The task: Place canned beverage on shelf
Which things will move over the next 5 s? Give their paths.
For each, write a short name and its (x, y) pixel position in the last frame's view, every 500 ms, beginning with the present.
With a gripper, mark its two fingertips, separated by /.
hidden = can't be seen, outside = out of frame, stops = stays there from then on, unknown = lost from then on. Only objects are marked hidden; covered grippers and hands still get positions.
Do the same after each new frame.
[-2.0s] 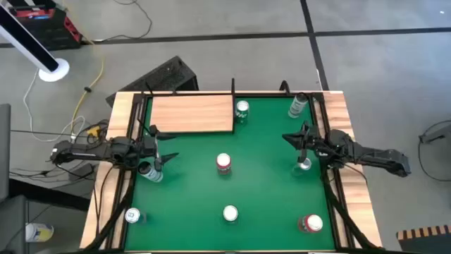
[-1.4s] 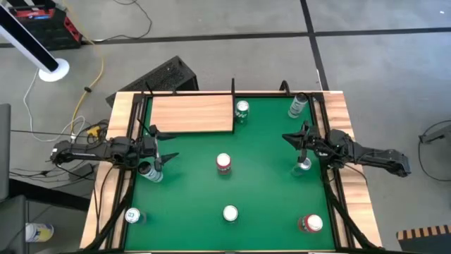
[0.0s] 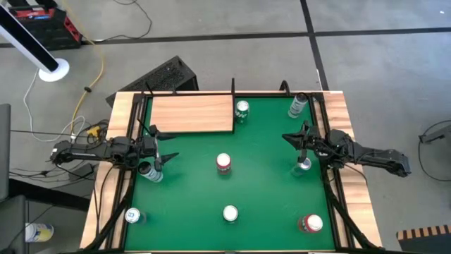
green Sprite can: (242, 112) (242, 112) (242, 112) (242, 112) (242, 112) (242, 112) (242, 112) (242, 112) (242, 111) (251, 100) (243, 91)
robot's left gripper: (176, 138)/(178, 153) (176, 138)/(178, 153) (176, 137)/(176, 149) (171, 128)/(173, 141) (169, 123)/(171, 135) (171, 127)/(172, 139) (172, 128)/(174, 140) stops
robot's right gripper: (282, 136)/(282, 135) (282, 136)/(282, 135) (284, 131)/(284, 130) (291, 120)/(291, 119) (268, 117)/(271, 108) (248, 108)/(253, 95) (240, 108)/(245, 96) (236, 113)/(241, 102) (239, 109)/(243, 101) (245, 100)/(250, 91) (243, 90)/(247, 78)

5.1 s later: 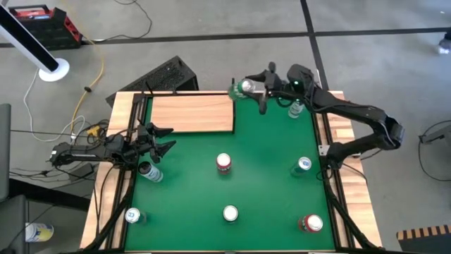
green Sprite can: (241, 90) (211, 108) (207, 113) (205, 117) (205, 118) (205, 120) (205, 120) (205, 120) (206, 117) (211, 109) (217, 100)
robot's right gripper: (240, 92)/(243, 79) (207, 109)/(206, 97) (199, 116)/(198, 105) (202, 118)/(200, 104) (203, 115)/(205, 100) (200, 115)/(207, 101) (197, 118)/(204, 104) (200, 120)/(207, 106) (204, 116)/(209, 106) (211, 105)/(216, 96) (217, 98)/(222, 89)

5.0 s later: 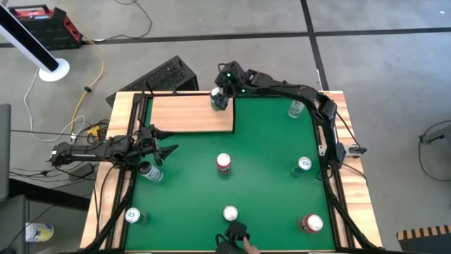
robot's left gripper: (175, 133)/(178, 146) (175, 133)/(178, 145) (175, 133)/(178, 145) (175, 133)/(178, 145) (175, 135)/(178, 147) (176, 137)/(178, 150) (178, 141)/(178, 154) stops
robot's right gripper: (217, 98)/(222, 89) (219, 95)/(224, 86) (219, 95)/(224, 86) (217, 93)/(224, 81) (209, 111)/(213, 96) (223, 197)/(218, 177) (226, 227)/(228, 207) (227, 224)/(229, 205) (240, 218)/(235, 199) (232, 223)/(227, 204) (229, 222)/(225, 204)

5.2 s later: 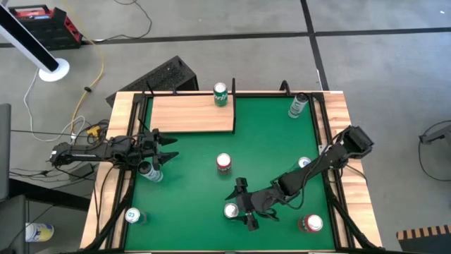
green Sprite can: (231, 212) (231, 212) (231, 212) (223, 196) (211, 170) (206, 134) (212, 114) (216, 113) stops
robot's right gripper: (229, 219)/(225, 201) (231, 220)/(228, 201) (230, 223)/(226, 204) (229, 221)/(226, 204) (212, 195)/(209, 176) (202, 130)/(205, 115) (205, 115)/(209, 103) (210, 111)/(218, 102) (209, 114)/(218, 103) (207, 112)/(216, 100) (211, 114)/(215, 98)

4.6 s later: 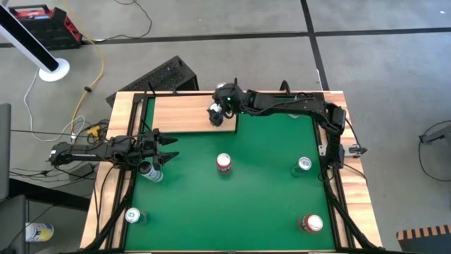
robot's right gripper: (207, 111)/(215, 98) (211, 114)/(215, 98) (211, 116)/(215, 101) (211, 117)/(215, 102) (214, 115)/(217, 105) (219, 115)/(223, 105) (220, 115)/(225, 105) (218, 114)/(223, 104) (218, 116)/(224, 103) (218, 110)/(224, 95) (226, 158)/(225, 141)

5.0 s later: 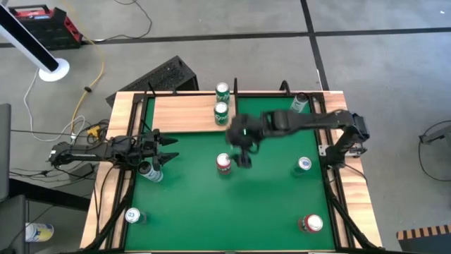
red soda can: (223, 164) (223, 164) (223, 164) (223, 164) (223, 164) (223, 164) (223, 164) (223, 164) (223, 164) (223, 164) (208, 150)
robot's left gripper: (178, 141)/(178, 154) (176, 135)/(175, 150) (194, 136)/(195, 153) (220, 151)/(218, 168) (230, 153)/(228, 169) (228, 152)/(226, 168) (227, 153)/(225, 169) (229, 154)/(227, 170) (228, 154)/(227, 170) (227, 155)/(226, 168) (213, 141)/(213, 155)
robot's right gripper: (226, 158)/(225, 141) (230, 187)/(231, 168) (234, 197)/(234, 177) stops

